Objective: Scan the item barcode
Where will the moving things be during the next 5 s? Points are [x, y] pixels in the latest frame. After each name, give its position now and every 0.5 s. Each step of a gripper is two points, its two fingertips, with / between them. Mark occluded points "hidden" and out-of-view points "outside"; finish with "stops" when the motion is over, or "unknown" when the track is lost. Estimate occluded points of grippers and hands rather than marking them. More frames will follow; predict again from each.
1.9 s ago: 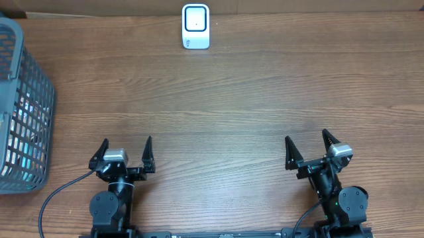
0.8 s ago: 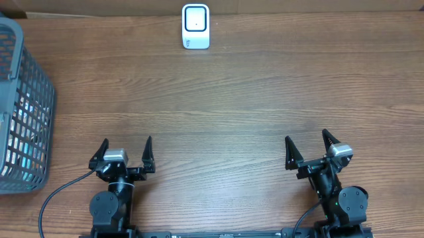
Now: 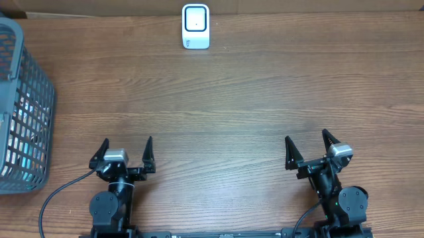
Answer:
robot's left gripper: [110, 140]/[145, 139] [115, 134]/[152, 139] [118, 116]/[157, 126] [121, 101]/[159, 107] [97, 90]/[137, 82] outside outside outside outside outside [2, 132]/[19, 115]

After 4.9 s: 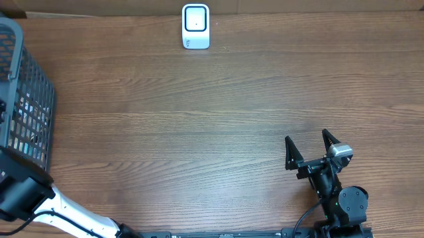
robot's left gripper: outside/[17, 118] outside/[3, 103] outside outside outside outside outside outside outside [104, 62]/[124, 53] [187, 91]/[205, 90]

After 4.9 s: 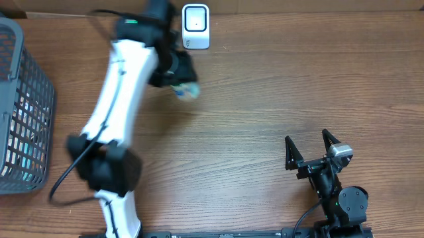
small jar with green lid: [185, 88] [204, 100] [222, 113] stops
robot's left gripper: [174, 83]/[192, 81] [211, 107]/[227, 107] [213, 107]/[230, 108] [210, 106]/[231, 107] [198, 68]/[221, 67] [57, 41]/[104, 25] outside outside outside outside outside

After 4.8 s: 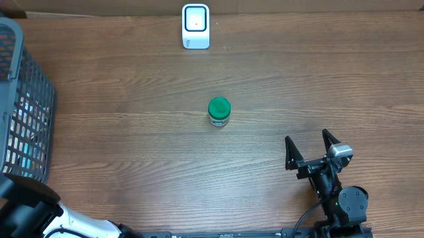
cream and brown snack pouch: hidden hidden hidden hidden hidden hidden hidden [44, 79] [110, 97] [166, 114] [176, 119]
robot's left gripper: outside outside/[10, 131] outside/[16, 127] outside/[31, 112] [14, 125]/[32, 116] [23, 120]/[23, 120] outside [31, 66]/[31, 66] [132, 89]/[132, 88] [180, 107]/[180, 107] [166, 111]/[189, 93]

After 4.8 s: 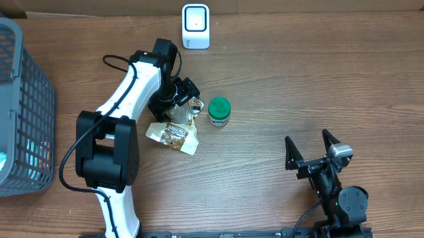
teal packet: [15, 159] [15, 159] [15, 159] [15, 159] [15, 159] [15, 159] [15, 159] [11, 151] [11, 143] stops
robot's left gripper: [171, 118]/[195, 100] [118, 82]/[144, 59] outside outside [7, 164]/[20, 143] [13, 156]/[27, 136] [30, 152]/[30, 152] outside outside outside outside/[3, 117]

